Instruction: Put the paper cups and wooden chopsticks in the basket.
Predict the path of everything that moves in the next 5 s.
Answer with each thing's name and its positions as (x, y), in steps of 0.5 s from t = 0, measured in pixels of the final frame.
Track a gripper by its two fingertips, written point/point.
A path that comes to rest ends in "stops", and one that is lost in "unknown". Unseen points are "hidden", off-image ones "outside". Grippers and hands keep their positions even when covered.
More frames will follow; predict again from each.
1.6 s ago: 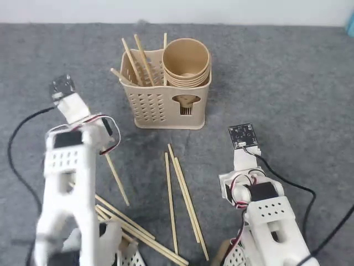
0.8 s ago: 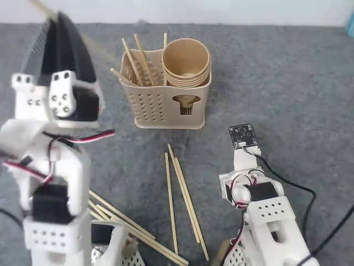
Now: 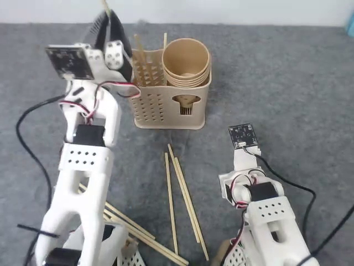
wooden chopstick: (122, 43) (133, 61) (139, 71) stops
wooden chopstick: (184, 193) (184, 193) (184, 193) (184, 193) (184, 193) (184, 193) (184, 193) (182, 195) (177, 199) stops
left gripper: (106, 11)/(112, 9) (70, 50)/(90, 43) (54, 93)/(79, 84) (67, 142)/(87, 134) (71, 155)/(88, 147) (71, 162)/(89, 153) (72, 170)/(90, 161) stops
right gripper: (230, 183)/(243, 181) (230, 183)/(243, 181) (226, 182)/(239, 180) (216, 181)/(229, 177) (190, 172)/(205, 168) (179, 175)/(193, 170) (181, 184)/(194, 178) (181, 184)/(193, 179) (181, 182)/(191, 178) (179, 165)/(192, 160) (177, 180)/(190, 174)

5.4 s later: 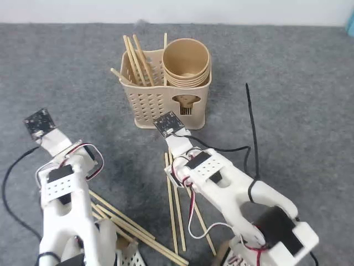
wooden chopstick: (195, 206) (192, 193) hidden hidden hidden (148, 62) (148, 70) stops
right gripper: (180, 177)/(185, 175) (175, 165)/(180, 163) (168, 96)/(174, 95) (162, 28)/(169, 27) (152, 0)/(159, 0) (143, 3)/(151, 2) (151, 41)/(164, 37) (166, 154)/(180, 147) (171, 186)/(186, 180) (171, 187)/(184, 181) (169, 181)/(176, 178)

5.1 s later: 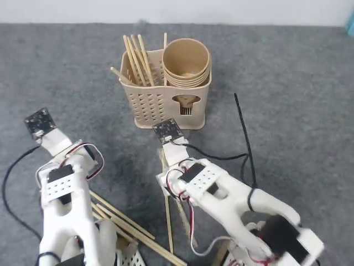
wooden chopstick: (178, 198) (161, 162) (170, 107) (159, 54) (144, 44) (146, 70) stops
wooden chopstick: (167, 202) (169, 202) (169, 202) (169, 202) (169, 202) (169, 202) (169, 202) (169, 202) (169, 202) (170, 202) (176, 207)
right gripper: (169, 180)/(174, 177) (151, 147)/(157, 144) (165, 97)/(173, 93) (154, 37)/(162, 34) (132, 19)/(139, 17) (141, 27)/(157, 21) (175, 92)/(191, 89) (160, 165)/(177, 161) (163, 178)/(179, 174) (165, 178)/(173, 176) (167, 180)/(172, 178)

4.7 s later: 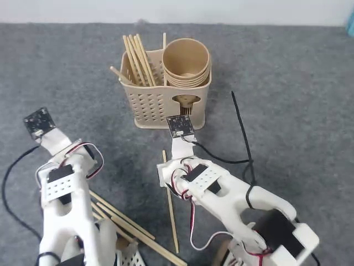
wooden chopstick: (170, 202) (180, 211) (174, 155) (175, 89) hidden (153, 68) stops
left gripper: (72, 170)/(90, 161) (72, 170)/(90, 161) (72, 170)/(90, 161) (72, 170)/(90, 161) (72, 170)/(90, 161) (72, 170)/(90, 161) (71, 170)/(89, 161) (71, 170)/(89, 161) (54, 179)/(70, 168) (52, 186)/(68, 174) (49, 187)/(64, 175)
right gripper: (165, 178)/(170, 176) (169, 181)/(174, 178) (169, 131)/(177, 128) (176, 72)/(185, 68) (153, 35)/(166, 28) (132, 15)/(150, 4) (160, 87)/(177, 78) (188, 158)/(204, 151) (195, 180)/(211, 176) stops

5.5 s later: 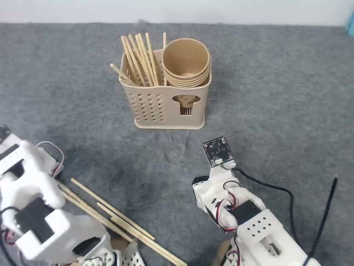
wooden chopstick: (113, 209) (113, 209) (103, 210) (93, 212) (90, 213) (92, 214) stops
wooden chopstick: (94, 212) (97, 214) (96, 224) (95, 235) (95, 239) stops
left gripper: (45, 187)/(58, 176) (56, 187)/(63, 181) (48, 176)/(54, 170) (40, 164)/(46, 159) (36, 164)/(45, 156) (51, 185)/(66, 174) (58, 190)/(77, 177) (59, 191)/(77, 179) (59, 192)/(77, 180) (60, 193)/(78, 181) (59, 192)/(75, 179)

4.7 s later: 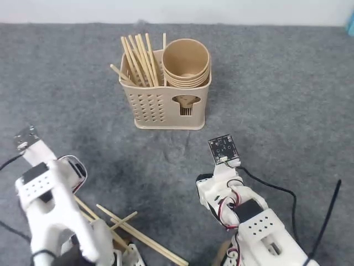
wooden chopstick: (94, 215) (94, 216) (89, 216) (71, 202) (33, 122) (47, 31) (117, 46) (133, 84) stops
left gripper: (61, 194)/(79, 182) (58, 191)/(73, 178) (59, 189)/(65, 184) (39, 170)/(44, 166) (8, 95)/(13, 90) (24, 18)/(30, 13) (97, 5)/(108, 4) (106, 36)/(136, 34) (78, 102)/(103, 95) (51, 169)/(70, 156) (44, 201)/(59, 188)

